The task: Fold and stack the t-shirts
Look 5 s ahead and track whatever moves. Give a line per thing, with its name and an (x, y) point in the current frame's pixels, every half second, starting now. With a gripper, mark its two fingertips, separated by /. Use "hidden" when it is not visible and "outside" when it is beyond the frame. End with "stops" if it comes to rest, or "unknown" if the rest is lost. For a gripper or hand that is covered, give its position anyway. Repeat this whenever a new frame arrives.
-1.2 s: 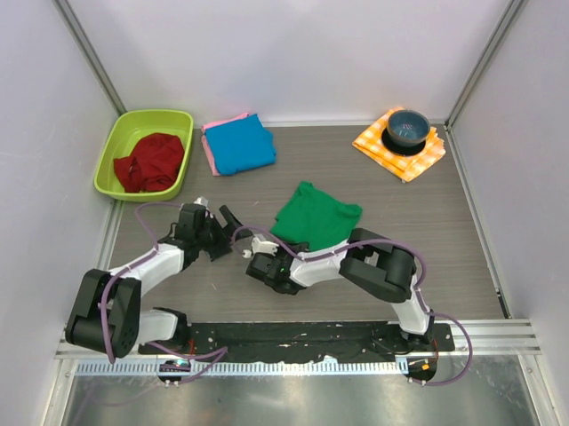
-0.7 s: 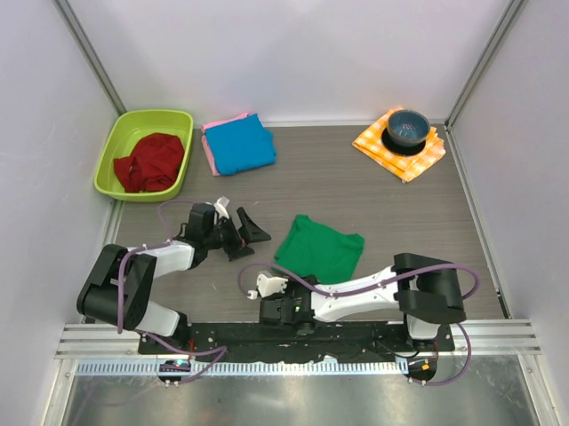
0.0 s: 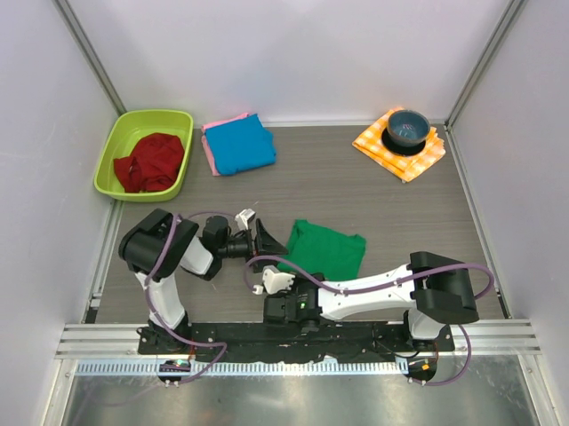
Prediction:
green folded t-shirt: (324, 253) (324, 253) (324, 255) (324, 256) (324, 234) (321, 188) (295, 155) (271, 141) (259, 137) (245, 134) (232, 137)
robot's left gripper: (281, 266)/(288, 252) (296, 265)/(300, 252) (304, 261)/(308, 248) (306, 257)/(307, 257) (313, 230)/(314, 230) (317, 183)/(318, 183) (289, 145)/(289, 144) (262, 131)/(263, 130) (248, 119)/(249, 118) (232, 132)/(232, 131) (206, 133)/(209, 126)
robot's right gripper: (319, 275)/(319, 274) (319, 273)/(319, 272) (316, 277)/(316, 276) (311, 292)/(324, 267) (321, 257)/(350, 246) (341, 240)/(373, 243) (333, 251)/(364, 254) (321, 258)/(352, 259) (315, 259)/(345, 259) (312, 260)/(342, 260) (310, 261)/(340, 260)

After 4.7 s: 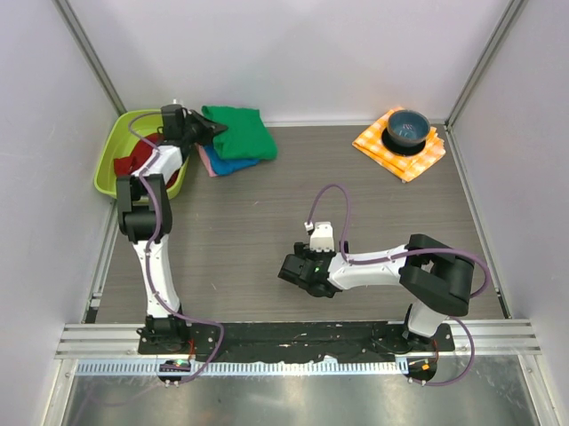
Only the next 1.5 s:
green folded t-shirt: (240, 134) (227, 138) stops
robot's left gripper: (225, 128)/(225, 127) (202, 142)/(211, 121) (205, 168)/(215, 146) (214, 190)/(234, 171)
robot's right gripper: (311, 261)/(341, 260) (309, 261)/(339, 260) (307, 262)/(337, 258) (325, 218)/(356, 222)

